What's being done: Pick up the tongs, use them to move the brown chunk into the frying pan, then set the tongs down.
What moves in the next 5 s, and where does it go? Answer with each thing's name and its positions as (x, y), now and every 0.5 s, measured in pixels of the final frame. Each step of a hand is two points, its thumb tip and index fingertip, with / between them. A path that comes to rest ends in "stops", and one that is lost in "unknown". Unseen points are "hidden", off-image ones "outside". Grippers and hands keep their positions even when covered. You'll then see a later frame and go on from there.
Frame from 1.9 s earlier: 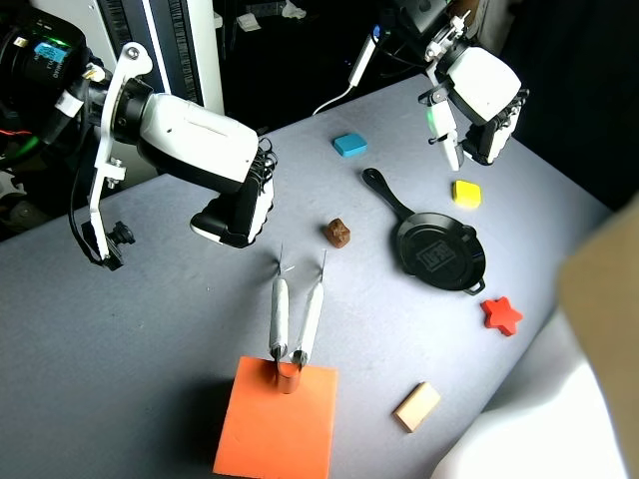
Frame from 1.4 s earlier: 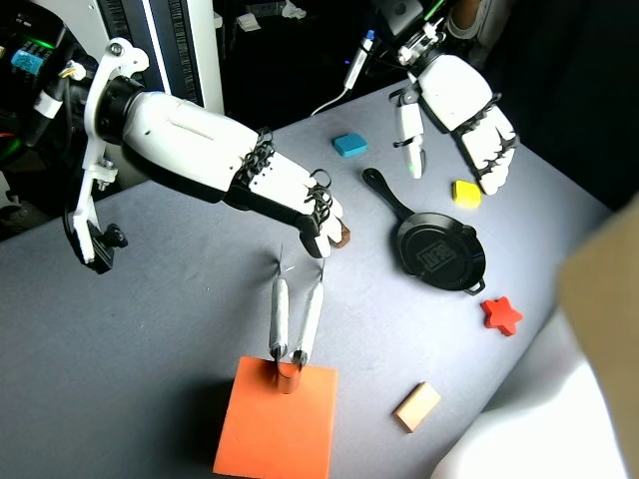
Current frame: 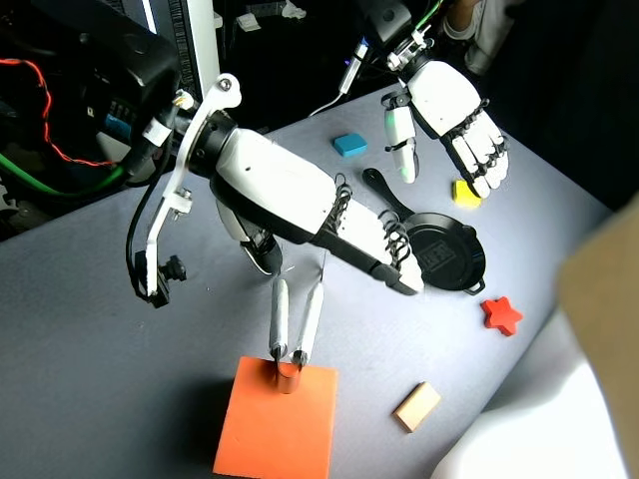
left robot hand: (273, 271)/(412, 265) (274, 276)/(410, 262) (265, 266)/(407, 262) (269, 282)/(401, 300) (257, 310)/(382, 333) (257, 312)/(380, 333) (258, 313)/(379, 334) (260, 315)/(379, 334) (263, 315)/(377, 335) (263, 316)/(372, 339) (263, 321)/(362, 344)
right robot hand: (409, 182)/(481, 196) (397, 183)/(467, 201) (397, 186)/(468, 206) (397, 190)/(467, 211) stops

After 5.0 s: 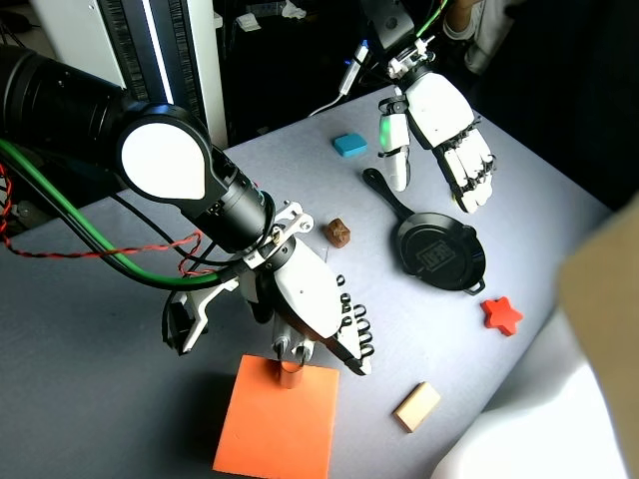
white-handled metal tongs: (299, 320) (299, 319) (299, 315) (300, 311) (300, 300) (296, 265) (288, 250) (295, 240) (302, 244) (303, 250) (302, 256)
left robot hand: (264, 321)/(360, 344) (267, 317)/(354, 344) (269, 313)/(347, 342) (272, 309)/(340, 338) (273, 300)/(334, 330) (273, 270)/(329, 303) (273, 256)/(323, 289) (278, 245)/(325, 279) (284, 249)/(330, 283) (285, 255)/(327, 288) (285, 260)/(325, 293)
right robot hand: (398, 190)/(469, 212) (398, 190)/(468, 212) (400, 190)/(470, 212) (403, 191)/(472, 212) (413, 192)/(481, 212) (448, 197)/(517, 209) (459, 198)/(528, 209) (460, 197)/(530, 208) (460, 197)/(530, 208) (458, 197)/(528, 208) (456, 198)/(525, 209)

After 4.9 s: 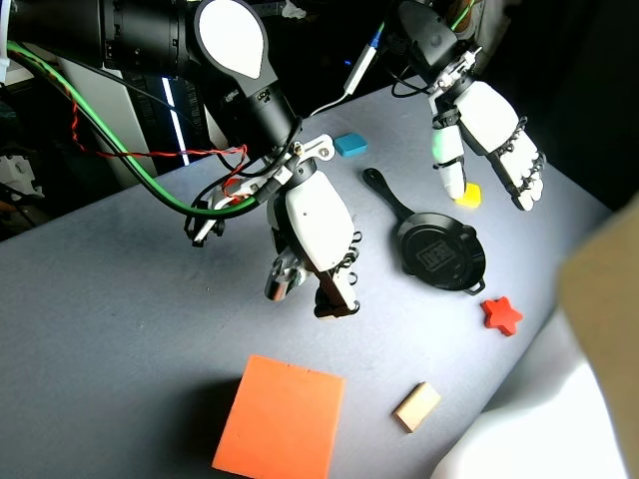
white-handled metal tongs: (302, 255) (305, 258) (305, 261) (303, 264) (318, 263) (356, 256) (393, 249) (415, 264) (419, 270) (417, 271) (414, 268)
left robot hand: (285, 259)/(324, 292) (288, 261)/(327, 294) (288, 262)/(324, 295) (286, 264)/(314, 294) (300, 262)/(320, 290) (334, 256)/(354, 287) (367, 249)/(388, 283) (392, 264)/(411, 293) (396, 268)/(416, 297) (395, 269)/(422, 301) (398, 271)/(431, 309)
right robot hand: (456, 198)/(525, 209) (455, 198)/(524, 209) (454, 198)/(524, 210) (454, 198)/(524, 210) (455, 198)/(525, 210) (456, 198)/(525, 210) (457, 198)/(525, 210) (477, 198)/(544, 205) stops

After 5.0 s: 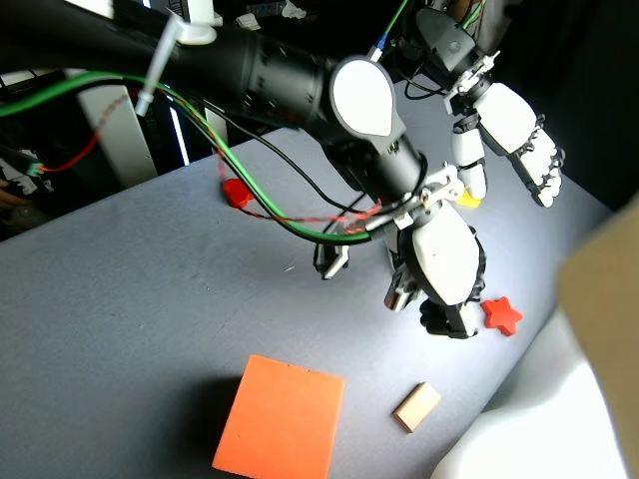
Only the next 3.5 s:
white-handled metal tongs: (414, 268) (350, 260) (333, 238) (325, 244) (321, 257) (323, 265) stops
left robot hand: (398, 271)/(431, 309) (333, 264)/(375, 302) (311, 249)/(368, 277) (303, 256)/(368, 276) (295, 261)/(365, 277) (283, 256)/(344, 272) (230, 245)/(249, 263) (172, 247)/(185, 257)
right robot hand: (477, 198)/(545, 206) (445, 198)/(513, 214) (408, 194)/(477, 218) (388, 191)/(455, 219) (372, 187)/(438, 218) (354, 181)/(414, 213) (345, 176)/(376, 196) (355, 176)/(380, 181)

